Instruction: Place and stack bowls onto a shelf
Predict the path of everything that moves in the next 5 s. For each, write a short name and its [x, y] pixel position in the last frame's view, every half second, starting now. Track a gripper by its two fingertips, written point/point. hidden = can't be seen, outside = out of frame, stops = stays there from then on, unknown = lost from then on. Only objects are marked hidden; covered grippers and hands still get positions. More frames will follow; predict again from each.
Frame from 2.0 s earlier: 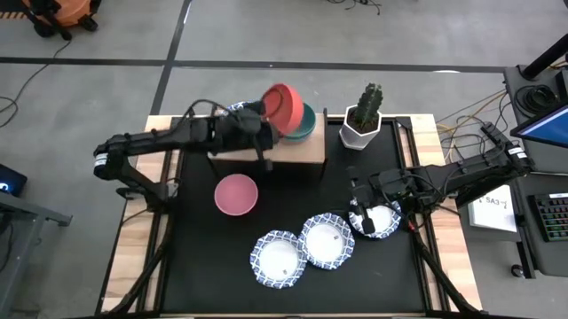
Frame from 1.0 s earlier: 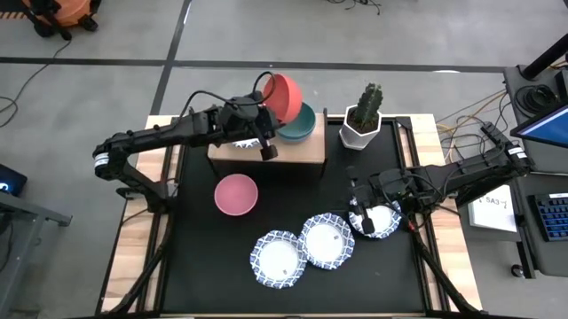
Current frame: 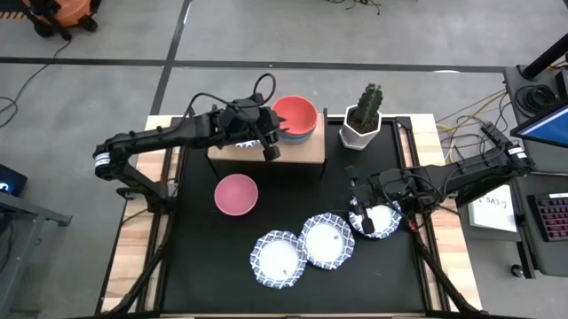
left gripper: [287, 119]/[289, 129] [265, 159]/[268, 170] [254, 175]/[257, 186] [249, 183]/[252, 194] [248, 183]/[252, 195] [248, 187]/[252, 199] [248, 197]/[253, 208] [254, 209]/[258, 218] [264, 220]/[265, 227] [274, 231]/[273, 236] [266, 230]/[264, 233]
right gripper: [333, 206]/[334, 210] [332, 206]/[333, 210] [312, 168]/[313, 171] [285, 131]/[287, 134] [268, 109]/[268, 113] [278, 119]/[279, 123] [305, 163]/[306, 167] [319, 190]/[321, 193] [321, 193]/[322, 196] [322, 196]/[324, 199] [323, 197]/[325, 200]

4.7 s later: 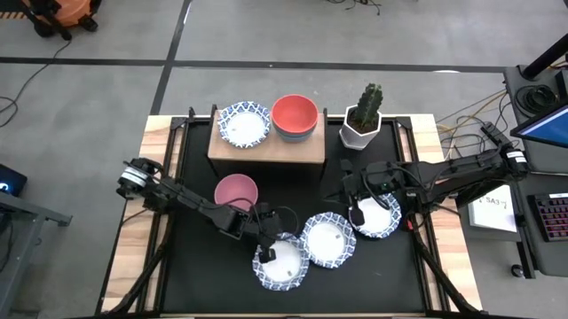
blue patterned paper plate: [280, 261] [269, 247] [248, 155] [243, 130] [243, 127] stops
left gripper: [278, 236]/[276, 239] [258, 225]/[255, 230] [228, 143]/[226, 148] [224, 125]/[224, 131] [226, 127]/[229, 135] [231, 139]/[237, 148] [249, 185]/[252, 196] [251, 202]/[255, 215] [242, 201]/[249, 214] [233, 200]/[243, 213] [237, 208]/[242, 213]
right gripper: [323, 197]/[325, 200] [323, 197]/[325, 200] [323, 197]/[325, 200] [323, 197]/[325, 200] [323, 197]/[325, 200] [323, 197]/[325, 201] [326, 201]/[328, 205] [328, 205]/[331, 209] [330, 209]/[334, 213] [333, 214]/[336, 217] [338, 222]/[342, 226]

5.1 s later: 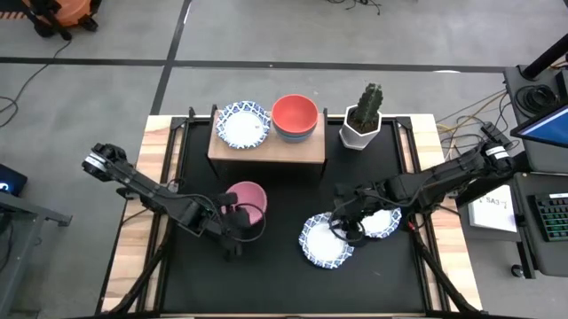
pink bowl: [245, 203] [270, 183] [278, 128] [286, 99] [294, 111] stops
left gripper: [238, 210]/[241, 213] [255, 197]/[257, 199] [274, 146]/[276, 150] [283, 115]/[286, 120] [279, 112]/[281, 122] [267, 154]/[269, 164] [258, 190]/[260, 199] [258, 196]/[261, 205] [260, 197]/[262, 206] [263, 198]/[266, 207] [278, 164]/[282, 170]
right gripper: [339, 224]/[343, 228] [334, 220]/[335, 225] [342, 212]/[344, 221] [347, 207]/[348, 218] [345, 207]/[347, 216] [324, 172]/[326, 178] [304, 127]/[307, 132] [297, 105]/[302, 111] [298, 116]/[302, 120] [302, 127]/[306, 131] [319, 157]/[321, 160]

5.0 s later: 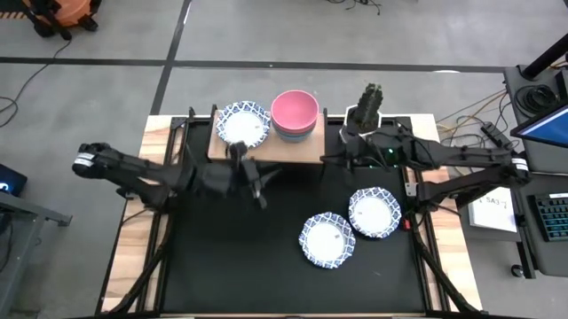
blue patterned paper plate: [327, 240] [327, 240] [327, 240] [327, 240] [327, 240] [327, 240] [327, 240] [327, 240] [322, 239] [314, 238] [301, 228]
left gripper: [278, 164]/[282, 170] [278, 112]/[277, 119] [280, 115]/[280, 119] [282, 133]/[282, 137] [283, 150]/[284, 155] [286, 169]/[287, 174] [293, 192]/[293, 200] [301, 215]/[299, 225] [301, 223]/[298, 233] [296, 221]/[293, 227] [286, 210]/[283, 215]
right gripper: [319, 157]/[321, 160] [326, 159]/[328, 162] [328, 156]/[330, 159] [325, 142]/[327, 145] [321, 127]/[323, 131] [319, 122]/[322, 126] [326, 153]/[329, 157] [334, 184]/[335, 188] [336, 197]/[338, 200] stops

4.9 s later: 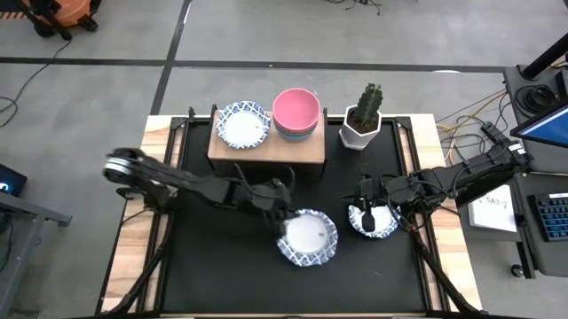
blue patterned paper plate: [307, 237] [279, 190] [250, 143] [235, 117] [240, 120] stops
blue patterned paper plate: [375, 213] [375, 213] [375, 213] [375, 213] [375, 213] [375, 213] [375, 213] [375, 213] [374, 213] [368, 214] [340, 223]
left gripper: [291, 219]/[288, 223] [263, 176]/[261, 180] [235, 132]/[233, 137] [219, 109]/[218, 113] [222, 114]/[220, 119] [231, 135]/[230, 141] [249, 178]/[249, 186] [264, 211]/[265, 221] [265, 209]/[265, 219] [267, 211]/[267, 221] [275, 215]/[277, 230]
right gripper: [336, 196]/[338, 199] [336, 196]/[338, 199] [336, 196]/[337, 199] [335, 196]/[337, 199] [335, 196]/[337, 199] [338, 198]/[340, 203] [343, 204]/[346, 213] [348, 209]/[352, 221] [350, 212]/[357, 220] [349, 217]/[353, 221] [335, 223]/[339, 227]

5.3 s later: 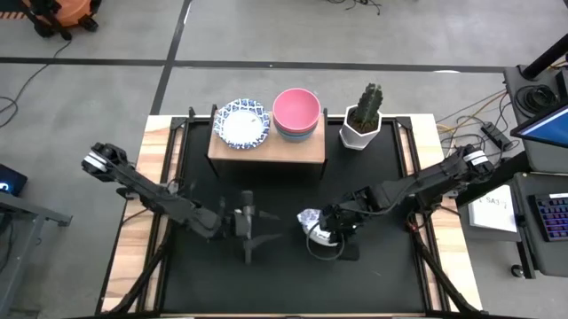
blue patterned paper plate: [323, 228] [317, 228] [312, 228] [295, 212] [274, 178] [255, 139] [243, 116] [243, 119] stops
left gripper: [280, 218]/[282, 235] [296, 221]/[297, 235] [301, 228]/[301, 235] [284, 220]/[285, 224] [268, 188]/[270, 191] [257, 146]/[259, 150] [253, 133]/[254, 138] [257, 161]/[258, 169] [261, 189]/[261, 201] [256, 198]/[256, 209] [245, 194]/[245, 201]
right gripper: [327, 227]/[330, 230] [324, 226]/[328, 230] [318, 221]/[324, 233] [328, 213]/[337, 230] [338, 212]/[347, 227] [339, 213]/[348, 228] [341, 212]/[350, 227] [345, 209]/[354, 224] [348, 205]/[358, 221] [354, 202]/[364, 216] [362, 198]/[370, 210]

